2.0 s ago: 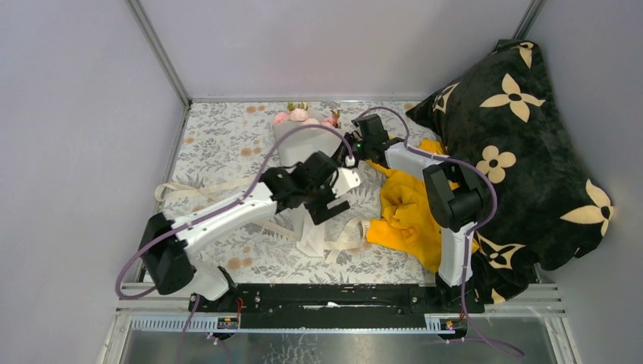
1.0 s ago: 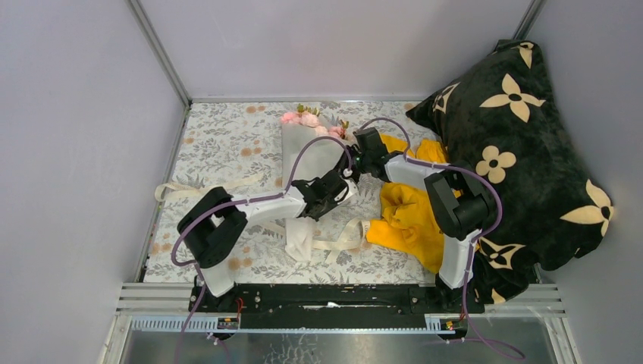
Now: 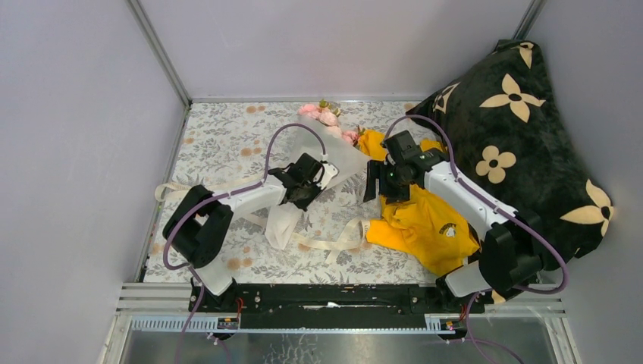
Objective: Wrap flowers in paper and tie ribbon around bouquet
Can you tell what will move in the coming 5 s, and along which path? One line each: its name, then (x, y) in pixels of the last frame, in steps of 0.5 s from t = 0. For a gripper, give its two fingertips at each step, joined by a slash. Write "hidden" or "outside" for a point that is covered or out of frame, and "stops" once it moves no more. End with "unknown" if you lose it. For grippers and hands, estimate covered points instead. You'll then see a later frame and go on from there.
pink flower bouquet in white paper: (316, 172) (314, 171) (313, 172) (315, 181) (317, 185) (322, 189) (325, 191) stops
cream ribbon: (263, 219) (262, 214) (261, 206) (263, 191) (263, 184) (262, 186) (266, 189) (275, 192) (281, 189) (312, 180) (313, 181)
robot's left gripper: (306, 203)/(306, 203) (305, 205)/(305, 205) (311, 202)/(311, 202) (323, 212)/(323, 212) (329, 220)/(329, 220) (330, 206)/(343, 226) (235, 163)/(254, 164) (244, 189)/(262, 177) (258, 180)/(258, 180) (318, 164)/(318, 164) (345, 175)/(345, 175)
robot's right gripper: (365, 200)/(385, 202) (357, 231)/(363, 231) (364, 176)/(364, 176) (352, 148)/(352, 148) (327, 159)/(327, 159) (326, 177)/(326, 177) (327, 178)/(327, 178) (329, 179)/(329, 179) (331, 181)/(331, 181) stops

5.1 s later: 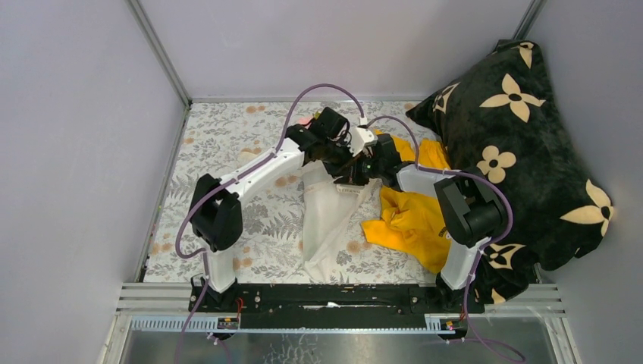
cream ribbon: (313, 181) (317, 192) (318, 186) (318, 181) (317, 181) (316, 182) (322, 182) (327, 187) (318, 183) stops
robot's left gripper: (346, 173)/(346, 173) (330, 182)/(330, 182) (333, 195)/(333, 195) (334, 195)/(334, 195) (333, 195)/(338, 200) (324, 194)/(334, 200) (313, 185)/(327, 198) (279, 164)/(292, 180) (224, 148)/(241, 156) (248, 163)/(248, 163) (302, 142)/(302, 142)
robot's right gripper: (335, 181)/(335, 181) (340, 180)/(340, 180) (364, 159)/(364, 159) (388, 140)/(388, 140) (344, 141)/(344, 141) (337, 156)/(337, 156) (340, 165)/(340, 165) (346, 174)/(346, 174) stops

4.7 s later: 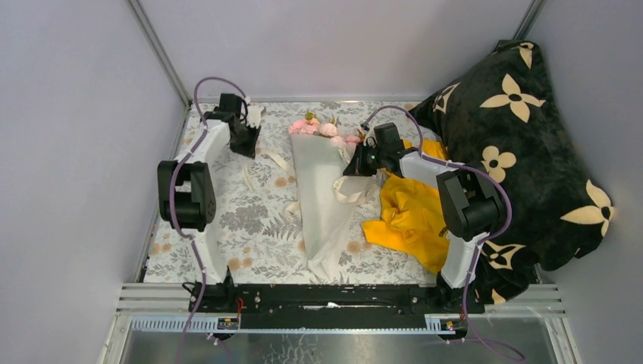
cream ribbon: (318, 184) (325, 184) (332, 184) (333, 181) (331, 181) (328, 182) (328, 182) (327, 183) (327, 189) (325, 190) (328, 182)
robot's left gripper: (254, 156)/(254, 156) (362, 159)/(362, 159) (340, 147)/(340, 147) (333, 144)/(333, 144) (335, 143)/(335, 143) (336, 146)/(336, 146) (336, 146)/(336, 146) (321, 127)/(336, 144) (326, 177)/(330, 181) (322, 182)/(322, 182) (335, 147)/(335, 147)
robot's right gripper: (344, 173)/(344, 173) (339, 170)/(339, 170) (336, 169)/(341, 169) (349, 158)/(363, 159) (368, 153)/(378, 153) (344, 150)/(357, 148) (345, 158)/(347, 158) (349, 162)/(349, 162) (350, 165)/(350, 165) (349, 167)/(349, 167) (348, 171)/(348, 171)

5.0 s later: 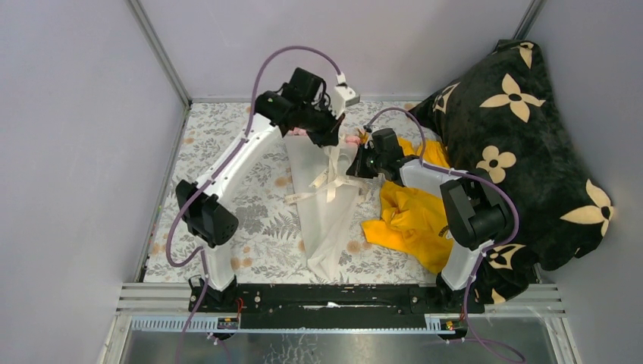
cream ribbon: (329, 181) (323, 181) (315, 196) (315, 198) (317, 196) (318, 193) (319, 191) (321, 190) (323, 189) (323, 189) (318, 189)
robot's left gripper: (336, 143)/(336, 143) (282, 139)/(284, 140) (318, 166)/(321, 183) (323, 194)/(319, 218) (320, 201)/(320, 201) (333, 168)/(333, 168) stops
robot's right gripper: (348, 172)/(348, 172) (343, 186)/(343, 186) (343, 191)/(343, 191) (343, 193)/(343, 193) (344, 194)/(344, 194) (339, 198)/(339, 198) (337, 201)/(340, 201) (350, 183)/(358, 184) (363, 164)/(372, 165) (325, 190)/(335, 183) (328, 210)/(336, 200)

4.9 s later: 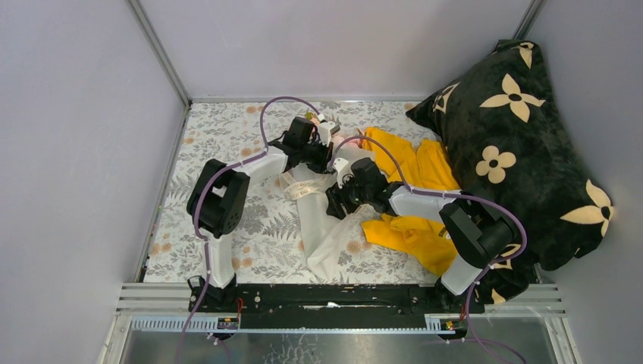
robot's left gripper: (334, 169)/(334, 169) (328, 164)/(337, 170) (268, 158)/(277, 158) (276, 170)/(291, 171) (291, 176)/(291, 176) (268, 164)/(275, 167) (271, 180)/(273, 197) (282, 185)/(281, 197) (280, 190)/(280, 190) (282, 183)/(282, 183) (286, 191)/(286, 191)
robot's right gripper: (327, 212)/(337, 201) (334, 204)/(334, 204) (334, 205)/(334, 205) (334, 204)/(334, 204) (339, 194)/(339, 194) (342, 194)/(342, 194) (340, 191)/(340, 191) (340, 191)/(340, 191) (336, 187)/(336, 187) (325, 169)/(325, 169) (320, 136)/(320, 136)

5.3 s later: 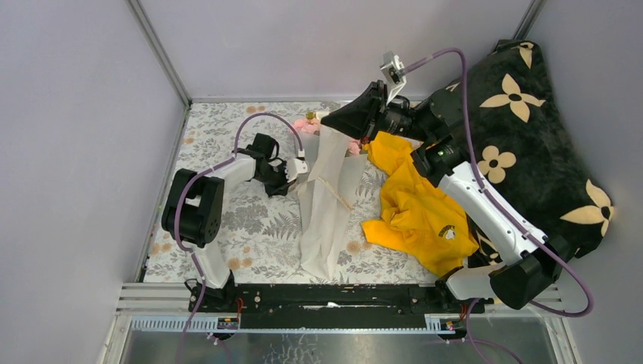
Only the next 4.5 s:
cream ribbon: (321, 177) (328, 181) (338, 184) (349, 186) (358, 190) (347, 189) (335, 187) (330, 189) (325, 188) (323, 188)
robot's left gripper: (286, 194)/(286, 194) (288, 191)/(288, 191) (297, 190)/(297, 190) (214, 201)/(214, 201) (211, 199)/(211, 199) (297, 137)/(297, 137) (301, 142)/(301, 142) (298, 145)/(298, 145) (283, 123)/(283, 123) (282, 125)/(282, 125)
robot's right gripper: (321, 119)/(321, 119) (309, 119)/(309, 119) (285, 126)/(285, 126) (521, 157)/(521, 157) (512, 144)/(512, 144) (377, 131)/(377, 131) (364, 172)/(388, 165) (308, 184)/(316, 172) (299, 182)/(307, 171) (291, 170)/(295, 166)

